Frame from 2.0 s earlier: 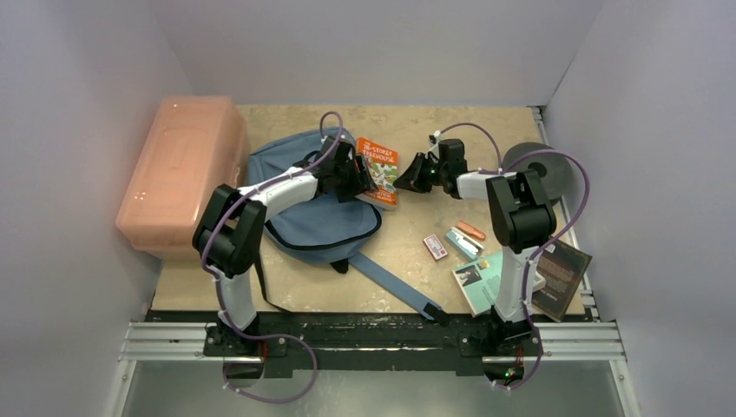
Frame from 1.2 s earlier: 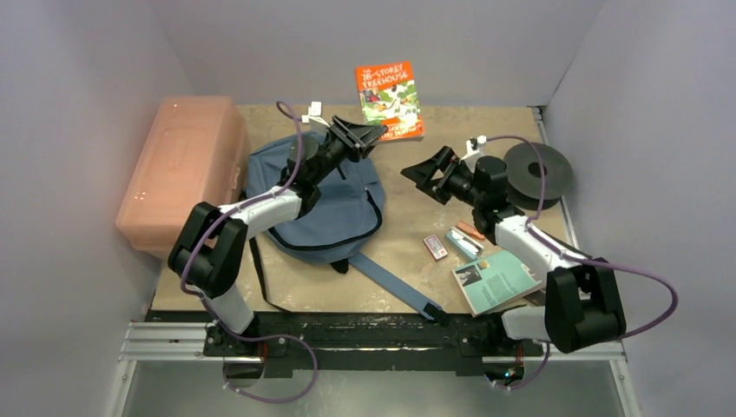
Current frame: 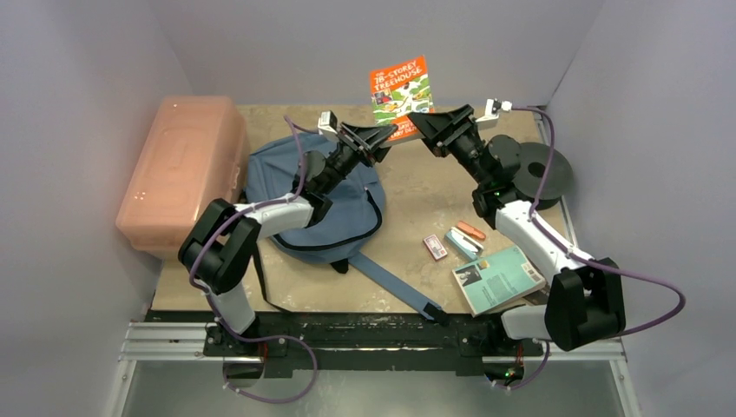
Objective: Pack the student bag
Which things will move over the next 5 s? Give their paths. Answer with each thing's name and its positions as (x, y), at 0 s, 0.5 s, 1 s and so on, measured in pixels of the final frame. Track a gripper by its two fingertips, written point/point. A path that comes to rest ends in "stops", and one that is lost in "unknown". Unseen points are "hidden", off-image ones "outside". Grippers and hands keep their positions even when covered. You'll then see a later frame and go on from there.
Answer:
orange paperback book: (403, 100) (410, 116) (467, 149) (456, 159) (439, 171) (392, 221) (365, 217) (346, 187) (346, 195) (348, 205) (346, 206)
blue backpack: (314, 197) (314, 197) (314, 197) (314, 197) (314, 197) (315, 197) (317, 197) (318, 197) (322, 201) (327, 206) (328, 207)
robot's left gripper: (397, 130)/(395, 126) (382, 166)/(383, 157) (336, 216)/(351, 228) (333, 239)/(338, 246) (331, 222)/(331, 222) (318, 160)/(318, 160) (336, 160)/(336, 160) (337, 166)/(337, 166) (335, 168)/(335, 168) (336, 173)/(336, 173) (339, 176)/(339, 176)
robot's right gripper: (409, 115)/(412, 124) (414, 132)/(418, 134) (463, 166)/(469, 168) (453, 175)/(460, 176) (440, 184)/(446, 185) (406, 227)/(409, 231) (383, 219)/(384, 225) (344, 185)/(345, 190) (331, 188)/(344, 202) (347, 206)/(365, 217) (359, 209)/(369, 217)

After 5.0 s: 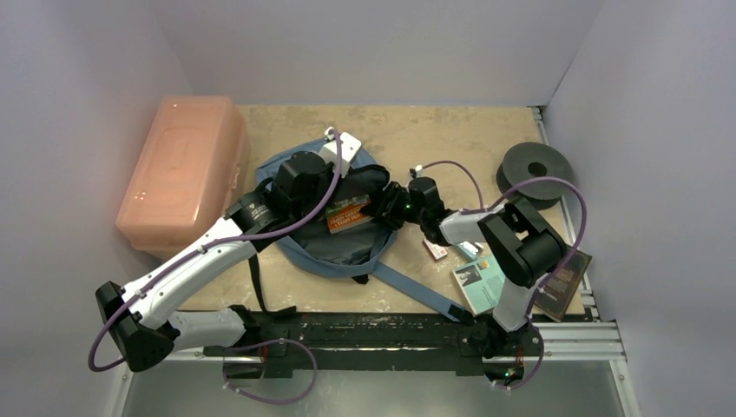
orange paperback book: (346, 206) (333, 189) hidden (327, 177) (327, 176) hidden hidden hidden hidden hidden hidden
blue backpack: (328, 207) (324, 202) (321, 198) stops
teal and yellow book: (497, 280) (497, 280) (497, 280) (497, 280) (497, 280) (497, 280) (497, 280) (497, 280) (497, 280) (489, 270) (476, 254)
light blue stapler: (463, 243) (463, 243) (463, 243) (463, 243) (463, 243) (463, 243) (463, 243) (463, 243) (463, 243) (457, 237) (444, 226)
orange marker: hidden hidden hidden (470, 230) hidden hidden (470, 230) (470, 230) (470, 230) (465, 226) (456, 218)
robot's left gripper: (339, 176)/(339, 176) (338, 172)/(338, 172) (334, 172)/(334, 172) (331, 173)/(331, 173) (329, 176)/(329, 176) (333, 191)/(333, 191) (345, 207)/(345, 207) (348, 211)/(348, 211) (348, 210)/(348, 210) (349, 209)/(349, 209) (351, 212)/(360, 217)
robot's right gripper: (360, 211)/(368, 218) (345, 196)/(347, 198) (343, 187)/(358, 194) (344, 183)/(353, 186) (358, 185)/(374, 189) (464, 201)/(488, 224) (545, 237)/(553, 272) (526, 253)/(534, 286) (529, 257)/(538, 290) (521, 253)/(529, 274) (510, 243)/(510, 243)

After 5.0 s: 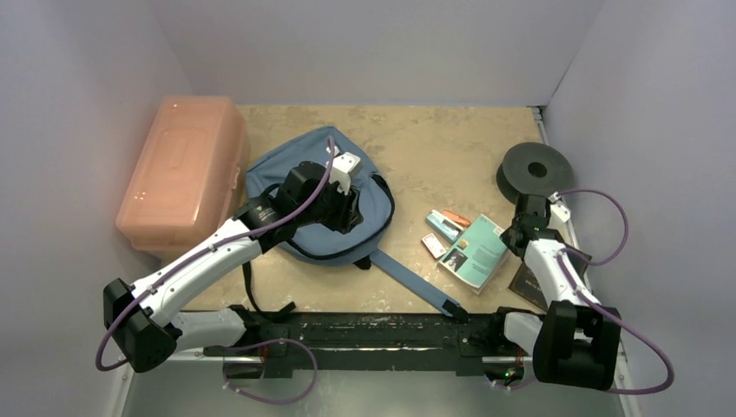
teal and yellow book: (475, 252) (478, 247) (477, 248) (477, 249) (482, 259) (438, 253) (382, 242) (354, 236) (357, 238) stops
robot's left gripper: (351, 211)/(362, 218) (412, 211)/(429, 238) (463, 254)/(477, 288) (467, 239)/(483, 268) (468, 254)/(469, 256) (431, 212)/(432, 214) (344, 218)/(345, 220) (336, 235)/(337, 237) (352, 238)/(368, 270) (346, 244)/(357, 270) (348, 249)/(349, 252)
robot's right gripper: (510, 242)/(510, 242) (507, 216)/(507, 216) (503, 219)/(503, 219) (504, 220)/(504, 220) (506, 200)/(520, 212) (510, 140)/(536, 159) (435, 147)/(452, 164) (383, 186)/(398, 198) (391, 203)/(408, 215) (393, 211)/(410, 222) (400, 210)/(421, 218)

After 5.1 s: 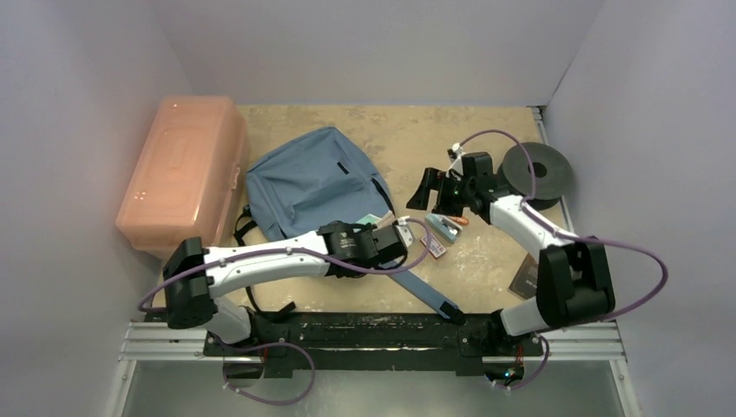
teal and yellow book: (362, 241) (334, 220) (334, 259) (329, 245) (331, 241) (339, 248) (343, 252) (386, 217) (449, 186) (479, 215) (440, 235)
robot's left gripper: (347, 246)/(349, 249) (316, 234)/(319, 237) (315, 281)/(316, 285) (307, 256)/(308, 261) (309, 247)/(310, 251) (315, 260)/(316, 265) (321, 259)/(322, 264) (281, 198)/(311, 223) (347, 218)/(374, 241) (356, 237)/(368, 249) (347, 210)/(347, 210)
robot's right gripper: (407, 205)/(429, 210) (396, 205)/(407, 173) (383, 265)/(363, 227) (371, 239)/(373, 200) (374, 243)/(373, 203) (372, 261)/(361, 221) (372, 278)/(356, 247) (364, 248)/(364, 241) (473, 186)/(480, 188) (472, 216)/(479, 219) (437, 236)/(444, 237)

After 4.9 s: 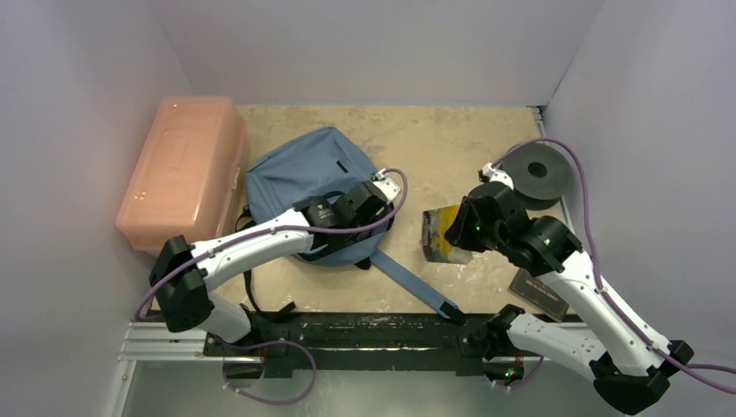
teal and yellow book: (451, 234) (382, 229) (351, 208) (343, 197) (340, 196) (337, 198) (333, 195) hidden hidden hidden (332, 194)
robot's left gripper: (351, 218)/(351, 218) (337, 176)/(337, 176) (339, 176)/(339, 176) (336, 168)/(336, 168) (338, 168)/(338, 168) (339, 168)/(339, 168) (339, 168)/(339, 168) (339, 169)/(339, 169) (339, 169)/(339, 169) (340, 170)/(340, 170) (339, 184)/(339, 184)
robot's right gripper: (445, 234)/(452, 235) (382, 224)/(386, 228) (360, 196)/(361, 202) (360, 190)/(363, 196) (353, 196)/(356, 200) (329, 194)/(348, 211) (333, 225)/(335, 226) (326, 201)/(327, 203) (320, 201)/(322, 204) (317, 205)/(333, 221) (384, 225)/(413, 225)

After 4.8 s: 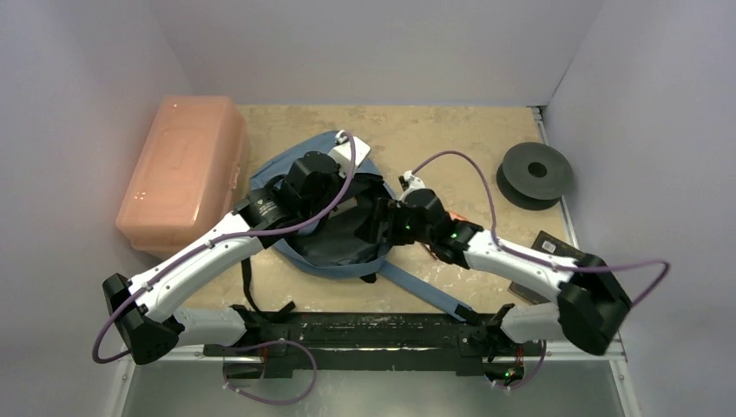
dark brown book: (550, 274) (550, 274) (550, 274) (550, 274) (529, 258) (509, 246) (489, 234) (477, 228) (475, 226) (473, 225) (469, 224)
robot's left gripper: (338, 180)/(338, 180) (349, 204)/(349, 204) (365, 224)/(365, 224) (368, 229)/(368, 229) (369, 229)/(369, 229) (355, 225)/(366, 233) (432, 220)/(445, 237) (462, 226)/(466, 231) (460, 234)/(463, 236) stops
robot's right gripper: (355, 233)/(380, 234) (484, 191)/(509, 213) (577, 246)/(575, 280) (586, 259)/(578, 291) (557, 250)/(562, 282) (483, 218)/(506, 240) (489, 221)/(507, 242) (485, 221)/(499, 239) (482, 221)/(493, 236) (478, 220)/(486, 232) (482, 234)/(482, 234)

